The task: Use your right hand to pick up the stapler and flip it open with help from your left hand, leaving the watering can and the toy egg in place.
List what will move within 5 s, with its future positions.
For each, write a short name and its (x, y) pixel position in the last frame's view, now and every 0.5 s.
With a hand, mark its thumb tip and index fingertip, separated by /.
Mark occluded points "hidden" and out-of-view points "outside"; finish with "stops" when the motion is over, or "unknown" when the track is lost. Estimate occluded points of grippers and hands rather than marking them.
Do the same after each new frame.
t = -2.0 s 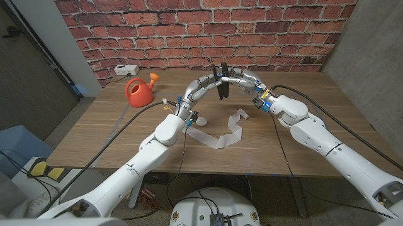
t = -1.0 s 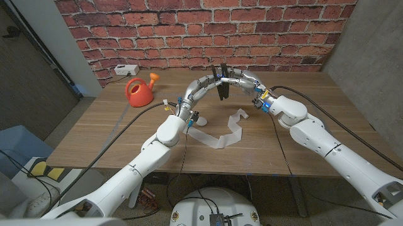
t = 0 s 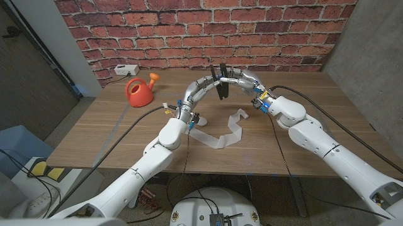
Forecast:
left robot hand: (220, 82)/(216, 77) (221, 82)/(216, 77) (221, 83)/(217, 77) (221, 84)/(216, 77) (218, 84)/(212, 78) (216, 84)/(210, 78) (215, 84)/(208, 78) (212, 84)/(205, 77) (210, 83)/(202, 77) (209, 83)/(199, 77) (207, 83)/(198, 77)
right robot hand: (220, 79)/(224, 72) (221, 79)/(224, 72) (222, 79)/(225, 72) (222, 80)/(224, 72) (223, 80)/(225, 72) (224, 79)/(226, 72) (225, 78)/(226, 71) (225, 78)/(227, 70) (227, 77)/(227, 69) (228, 76)/(229, 69) (230, 75)/(231, 68)

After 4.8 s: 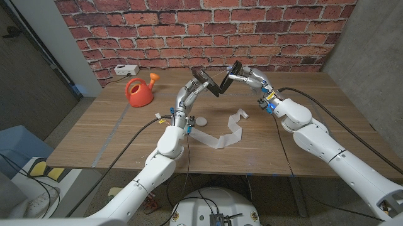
black stapler: (217, 79) (218, 78) (218, 76) (217, 76) (216, 76) (216, 76) (216, 76) (215, 75) (213, 74) (210, 74) (210, 74)
left robot hand: (208, 83)/(198, 77) (206, 82)/(197, 77) (205, 80)/(195, 77) (203, 80)/(193, 78) (201, 80)/(191, 78) (199, 80)/(189, 79) (199, 81)/(189, 79) (198, 81)/(188, 79) (194, 78)/(184, 77) (191, 77)/(181, 76) (190, 78)/(181, 77)
right robot hand: (229, 76)/(230, 68) (231, 74)/(232, 67) (233, 72)/(234, 65) (234, 71)/(235, 64) (233, 71)/(235, 64) (233, 71)/(235, 64) (235, 70)/(236, 64) (235, 70)/(237, 63) (234, 71)/(235, 64) stops

